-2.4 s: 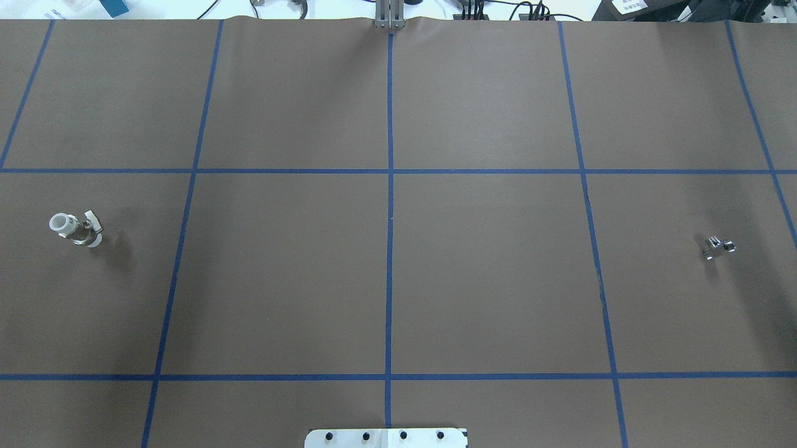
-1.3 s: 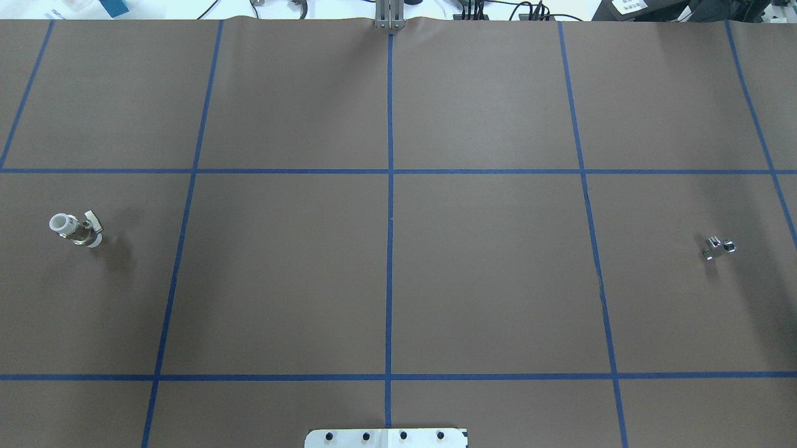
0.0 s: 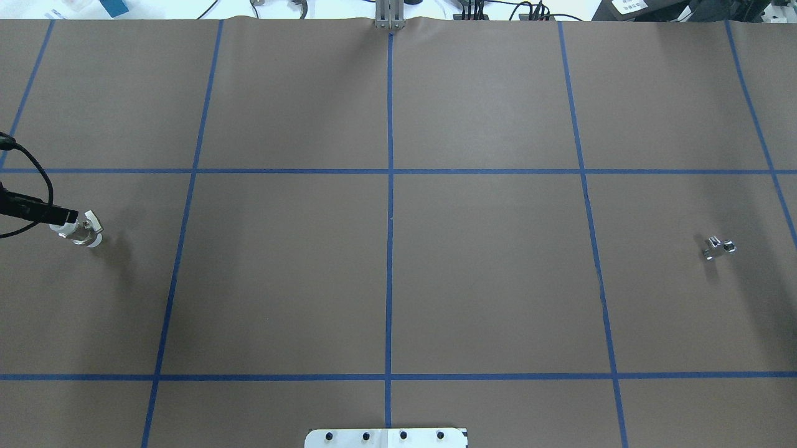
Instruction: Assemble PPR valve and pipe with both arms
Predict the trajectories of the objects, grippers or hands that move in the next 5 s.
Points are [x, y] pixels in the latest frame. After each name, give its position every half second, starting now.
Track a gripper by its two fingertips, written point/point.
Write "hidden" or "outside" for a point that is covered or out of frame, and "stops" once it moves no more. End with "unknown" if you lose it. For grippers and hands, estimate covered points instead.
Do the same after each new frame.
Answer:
white PPR valve: [77, 229] [77, 229] [78, 229] [80, 228] [87, 224] [94, 220] [121, 204] [218, 197] [342, 214] [390, 215] [391, 218]
robot's left gripper: [32, 203]/[75, 218] [43, 222]/[85, 237] [47, 220]/[89, 236] [50, 219]/[88, 233] [52, 217]/[89, 230] [67, 220]/[87, 228] [103, 196]/[123, 204] [197, 188]/[218, 192] [328, 211]/[351, 211] [378, 208]/[400, 208] [379, 210]/[401, 210]

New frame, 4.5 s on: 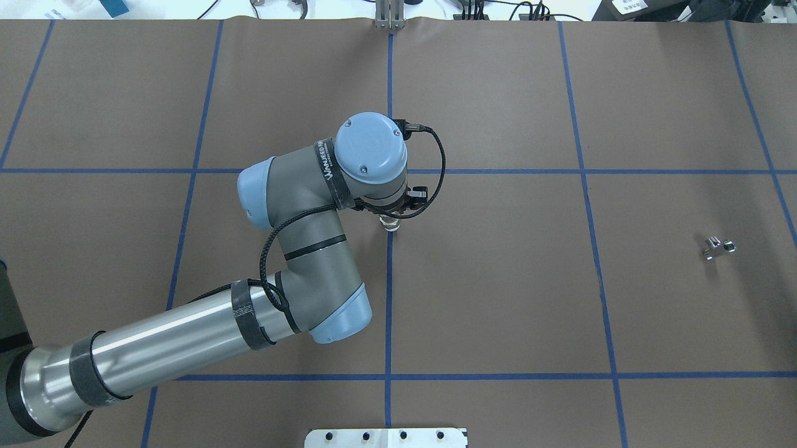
robot's left gripper: [377, 208]/[400, 208] [379, 210]/[401, 210] [368, 208]/[411, 209] [322, 186]/[372, 194] [150, 114]/[200, 139] outside outside outside stops
robot's right gripper: outside outside outside outside outside [783, 190]/outside [748, 236]/[790, 224] [734, 259]/[772, 241] [712, 253]/[749, 236] [705, 258]/[740, 240] [711, 256]/[727, 248]

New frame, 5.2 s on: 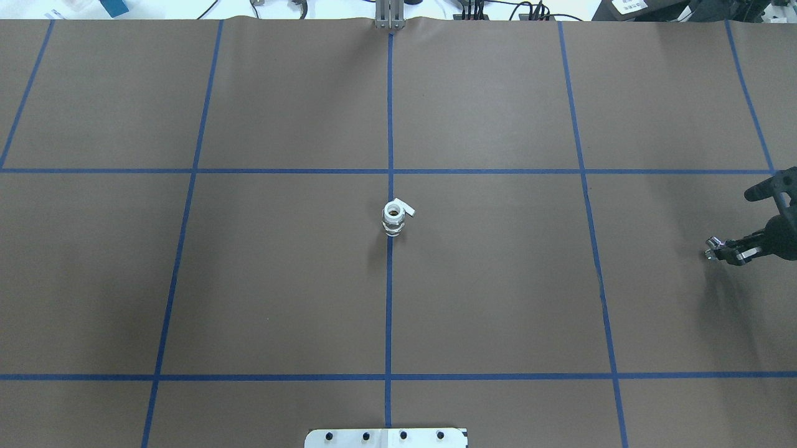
small chrome pipe fitting: [719, 248] [692, 227] [646, 190] [569, 165] [477, 176] hidden hidden hidden hidden hidden hidden
robot's right gripper: [715, 255]/[726, 250] [692, 237]/[702, 232] [645, 199]/[656, 195] [557, 168]/[571, 167] [464, 181]/[479, 183] [400, 190]/[415, 196] [388, 195]/[403, 200] [385, 196]/[399, 201] [383, 201]/[397, 206] stops

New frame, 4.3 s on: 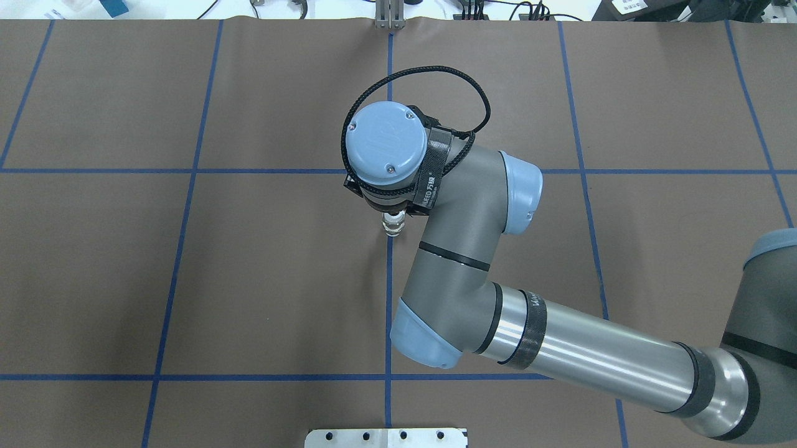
robot's right gripper: [382, 202]/[396, 207] [385, 203]/[399, 208] [387, 204]/[401, 209] [374, 200]/[413, 213] [375, 169]/[425, 185] [456, 86]/[510, 99] [616, 54]/[670, 53] [753, 117]/outside outside outside outside

